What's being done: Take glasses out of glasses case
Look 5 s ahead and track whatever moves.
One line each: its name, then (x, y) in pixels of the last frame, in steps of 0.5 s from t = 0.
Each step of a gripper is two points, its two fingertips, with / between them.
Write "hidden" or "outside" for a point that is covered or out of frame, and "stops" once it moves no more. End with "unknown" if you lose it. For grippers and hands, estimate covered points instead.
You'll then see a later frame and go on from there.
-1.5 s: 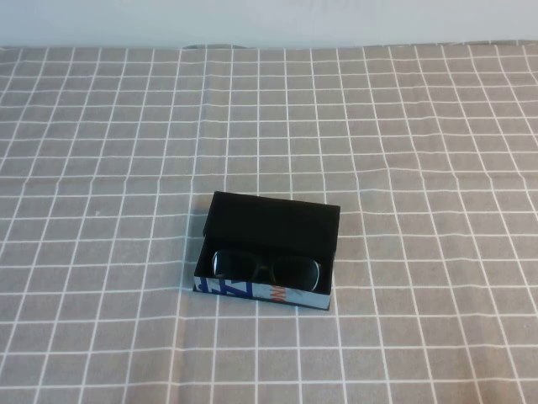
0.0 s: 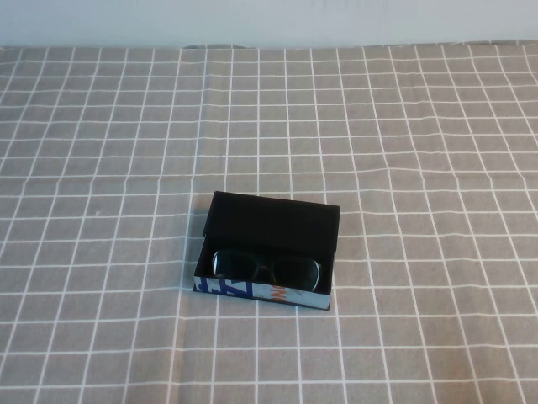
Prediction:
black glasses: (266, 269) (266, 269) (266, 269) (268, 280) (268, 280) (268, 280) (270, 277) (281, 259) (356, 255) (408, 276) (408, 285)
black glasses case: (267, 250) (267, 250) (267, 250) (270, 261) (270, 261) (270, 261) (270, 260) (274, 257) (274, 249) (273, 245) (273, 245)
robot's right gripper: outside outside (438, 268)/(438, 268) (286, 263)/(288, 255) (270, 280)/(272, 263) (267, 280)/(270, 259) (270, 280)/(273, 258) (271, 276)/(272, 269) (335, 225)/(340, 222) (408, 281)/(413, 281) (397, 288)/(426, 288)

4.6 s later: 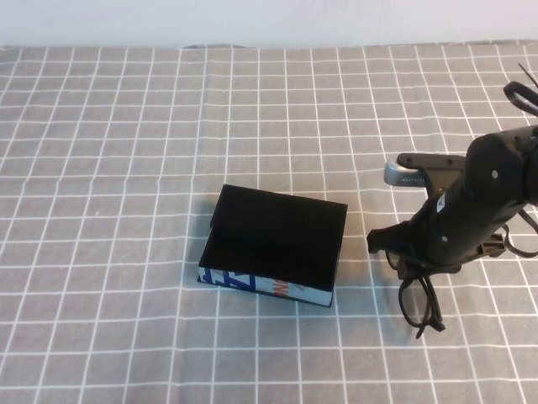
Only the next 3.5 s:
robot's right gripper: (406, 281)/(412, 282) (402, 284)/(433, 284) (503, 280)/(504, 280) outside outside outside outside outside

